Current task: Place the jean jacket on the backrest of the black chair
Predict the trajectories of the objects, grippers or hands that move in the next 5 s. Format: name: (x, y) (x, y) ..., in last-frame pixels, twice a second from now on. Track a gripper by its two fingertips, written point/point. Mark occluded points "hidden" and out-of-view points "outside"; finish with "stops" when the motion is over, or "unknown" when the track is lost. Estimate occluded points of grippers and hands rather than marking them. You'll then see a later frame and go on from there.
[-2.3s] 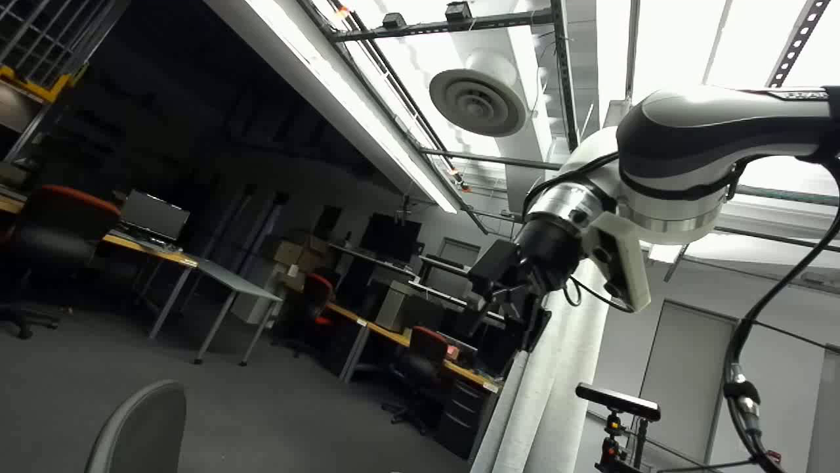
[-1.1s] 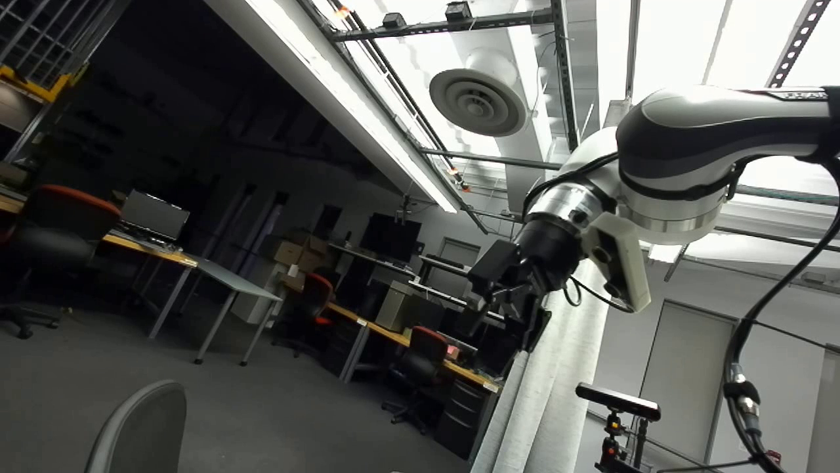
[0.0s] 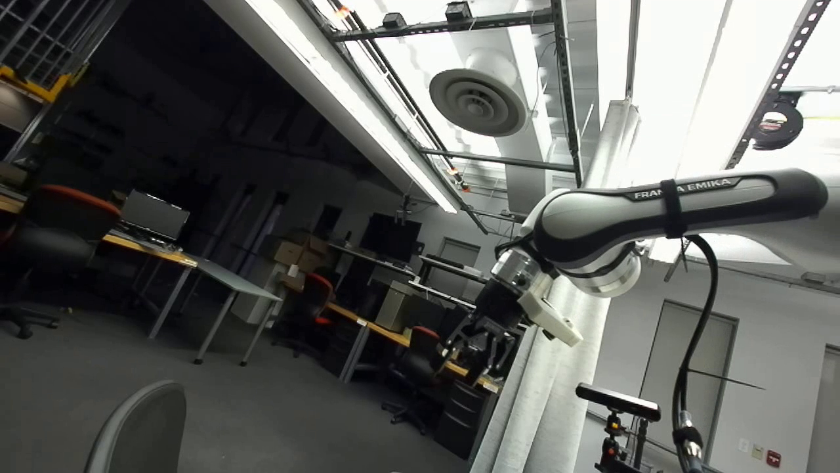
gripper: (468, 382)/(436, 370) (467, 382)/(435, 370) (455, 425)/(420, 417) outside outside outside outside outside outside outside outside

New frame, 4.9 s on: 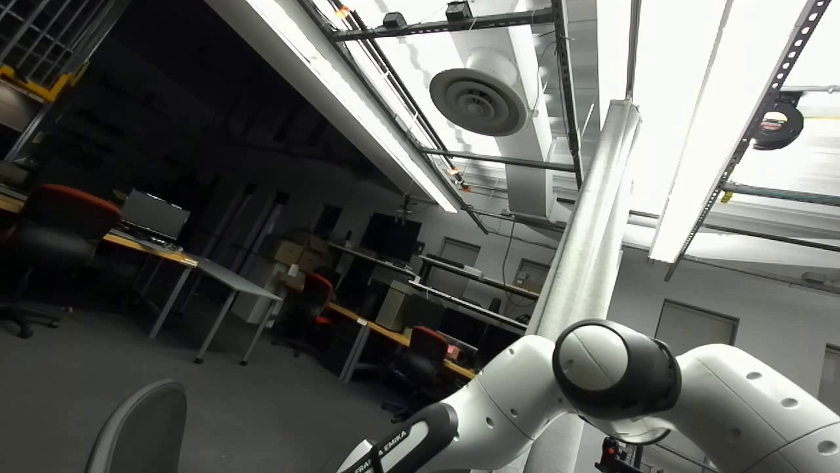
blue jean jacket: hidden hidden hidden hidden hidden hidden hidden hidden (207, 465) (197, 440) (167, 409)
gripper: outside outside outside outside outside outside outside outside outside (173, 400)/(169, 398) (110, 327)/(105, 325)

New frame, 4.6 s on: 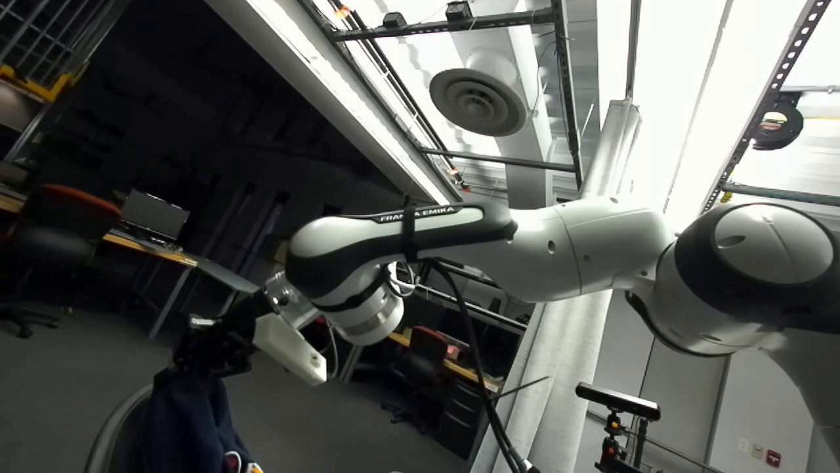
blue jean jacket: (194, 434) (160, 403) (123, 383) (92, 389) (102, 410) (124, 441) stops
gripper: (161, 385)/(157, 383) (97, 311)/(92, 308) outside outside outside outside outside (102, 230)/(27, 179) (80, 237)/outside (88, 241)/(6, 191) (143, 240)/(81, 198)

